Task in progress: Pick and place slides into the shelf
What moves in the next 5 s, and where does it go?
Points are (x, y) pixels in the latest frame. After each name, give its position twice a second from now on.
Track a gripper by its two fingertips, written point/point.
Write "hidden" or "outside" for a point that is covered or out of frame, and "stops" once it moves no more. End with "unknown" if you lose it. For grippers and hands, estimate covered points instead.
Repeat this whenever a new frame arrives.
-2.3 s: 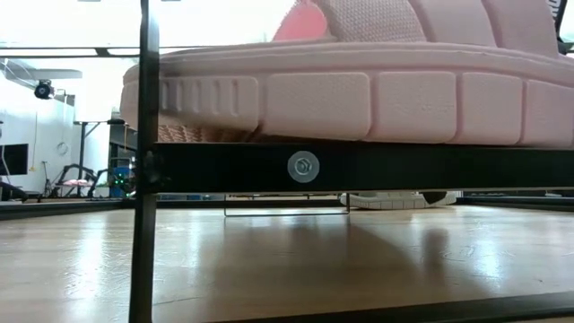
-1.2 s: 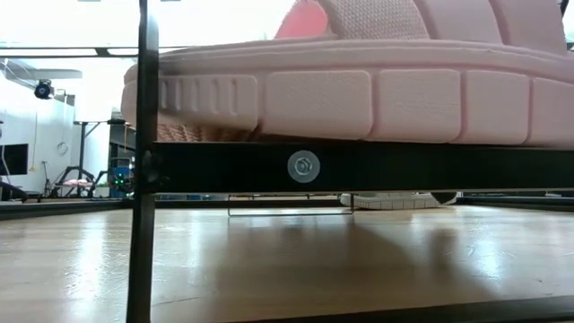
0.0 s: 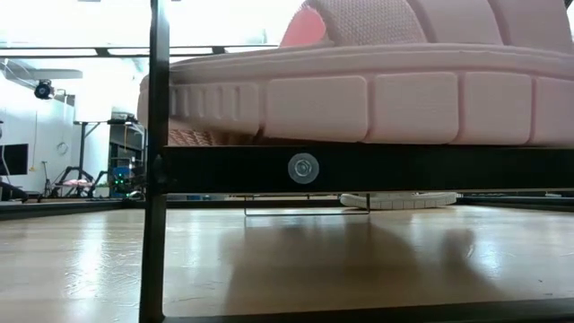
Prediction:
black metal shelf: (371, 164) (376, 166) (393, 169) stops
pink slide: (383, 74) (382, 79) (394, 88) (395, 88) stops
robot's right gripper: (362, 179)/(378, 197) (359, 179)/(376, 195) (360, 177)/(378, 191) (355, 170)/(386, 194) (367, 161)/(395, 182) (388, 172)/(418, 188) (392, 158)/(419, 175) (392, 123)/(416, 143) (404, 117)/(426, 135) (408, 125)/(429, 141) (402, 127)/(420, 145)

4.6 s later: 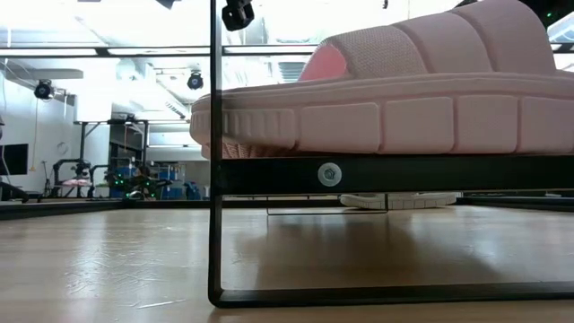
robot's right gripper: (409, 125)/(429, 141) (400, 131)/(418, 149) (401, 147)/(418, 164) (393, 159)/(407, 176) (384, 165)/(398, 181) (382, 168)/(395, 184) (380, 178)/(393, 193) (384, 183)/(386, 185) (378, 166)/(378, 166) (372, 129)/(372, 130) (375, 87)/(375, 87)

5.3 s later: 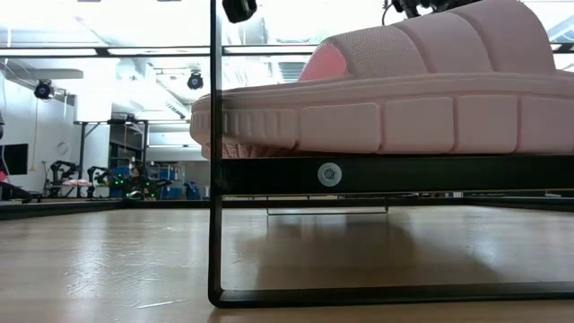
beige slide: hidden hidden (393, 23) (383, 13) (387, 4) (420, 0) (406, 0) hidden hidden hidden hidden
robot's right gripper: (382, 70)/(383, 70) (390, 40)/(390, 40) (404, 4)/(404, 4) outside outside outside outside outside outside outside outside

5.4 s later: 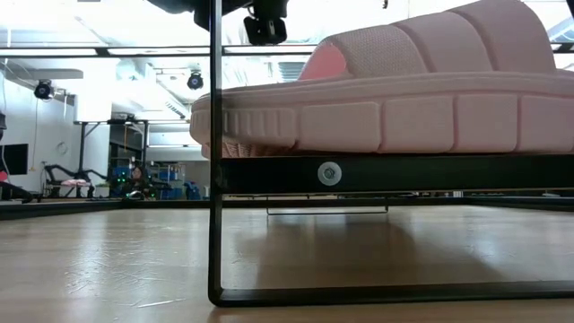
robot's left gripper: outside outside outside outside outside outside outside outside outside outside (273, 2)/outside

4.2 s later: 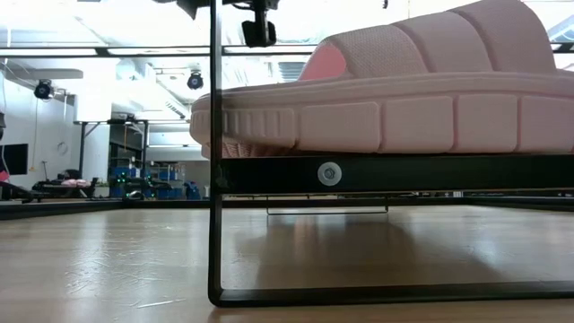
beige slide: hidden (292, 1) (274, 6) (259, 13) (261, 9) (264, 1) (267, 0) hidden hidden hidden hidden
robot's left gripper: outside (286, 2)/outside (259, 11)/(260, 5) (232, 17)/(234, 12) (231, 15)/(233, 10) outside outside outside outside outside outside

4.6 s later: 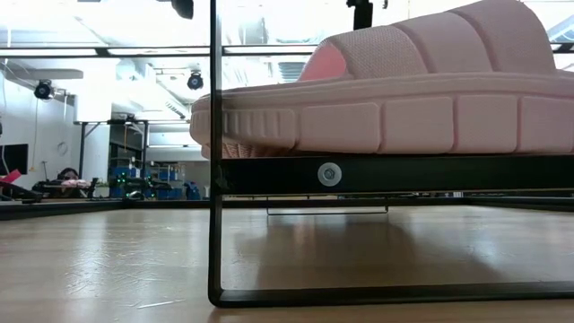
beige slide: hidden hidden hidden hidden hidden hidden (339, 0) (347, 3) (343, 21) (337, 40) (329, 55)
robot's right gripper: outside outside outside outside outside outside (401, 2)/(401, 5) (416, 6)/(417, 9) (430, 32)/(431, 35) (427, 46)/(428, 50) (402, 59)/(403, 63)

